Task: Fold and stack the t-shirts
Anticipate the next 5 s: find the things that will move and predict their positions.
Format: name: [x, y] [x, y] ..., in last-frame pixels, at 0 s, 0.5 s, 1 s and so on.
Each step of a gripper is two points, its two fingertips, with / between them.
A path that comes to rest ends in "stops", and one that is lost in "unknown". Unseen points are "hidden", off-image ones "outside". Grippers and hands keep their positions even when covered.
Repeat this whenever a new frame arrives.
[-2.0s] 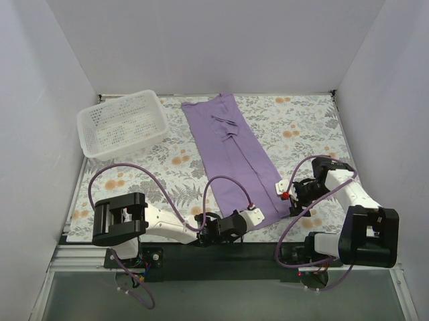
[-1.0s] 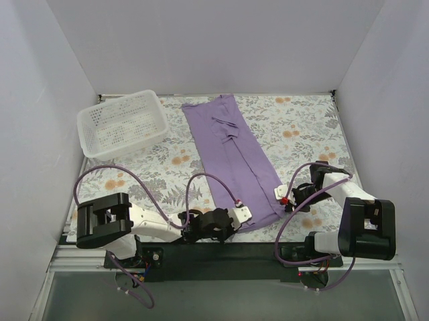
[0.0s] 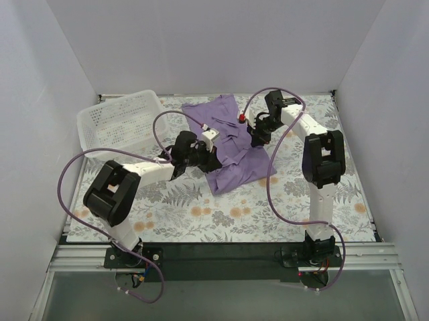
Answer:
robot's left gripper: [224, 169]/[224, 169] [219, 164]/[219, 164] [215, 152]/[215, 152] [212, 146]/[212, 146] [209, 145]/[209, 145] [208, 142]/[208, 142] [201, 136]/[210, 134] [201, 137]/[213, 134] [209, 185]/[218, 192] [211, 181]/[219, 188] [212, 178]/[216, 181]
robot's right gripper: [252, 145]/[252, 145] [252, 144]/[252, 144] [247, 134]/[247, 134] [245, 131]/[245, 131] [245, 127]/[245, 127] [244, 125]/[244, 125] [240, 126]/[247, 118] [253, 142]/[257, 128] [267, 172]/[263, 155] [265, 168]/[263, 152] [259, 169]/[257, 157]

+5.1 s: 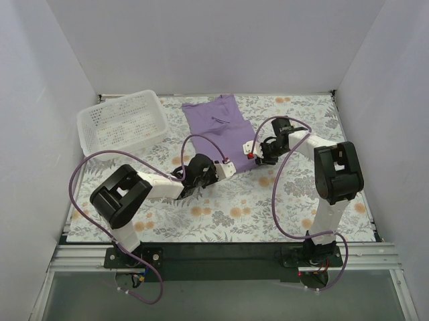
purple t-shirt: [225, 137] [231, 154] [240, 177] [235, 173] [231, 163] [226, 153] [224, 150] [222, 149] [221, 148] [220, 148] [253, 144]
robot's left gripper: [213, 179]/[215, 181] [222, 195]/[222, 195] [238, 246]/[238, 246] [227, 203]/[227, 203] [208, 151]/[208, 151] [203, 156]/[203, 156] [198, 152]/[198, 152] [184, 147]/[200, 142] [181, 135]/[193, 124] [180, 179]/[185, 166] [178, 183]/[182, 170]
robot's right gripper: [259, 165]/[258, 158] [265, 174]/[265, 174] [287, 213]/[287, 213] [271, 167]/[271, 167] [245, 121]/[245, 121] [230, 120]/[230, 120] [229, 118]/[229, 118] [221, 116]/[232, 107] [253, 119]/[264, 114] [242, 143]/[250, 140] [253, 145]/[253, 145]

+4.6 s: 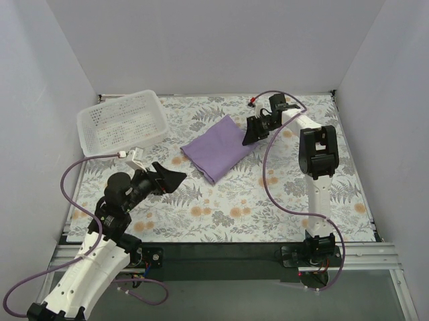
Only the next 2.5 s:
purple t-shirt: [220, 148] [266, 143] [298, 140] [305, 140] stops
robot's left gripper: [179, 180]/[183, 167] [178, 184]/[182, 170] [180, 186]/[183, 173] [177, 179]/[183, 166] [147, 163]/[156, 147] [144, 168]/[153, 154]
robot's right gripper: [243, 143]/[248, 142] [269, 144]/[269, 144] [328, 149]/[340, 148] [331, 145]/[347, 140] [321, 165]/[344, 159] [341, 156]/[367, 159]

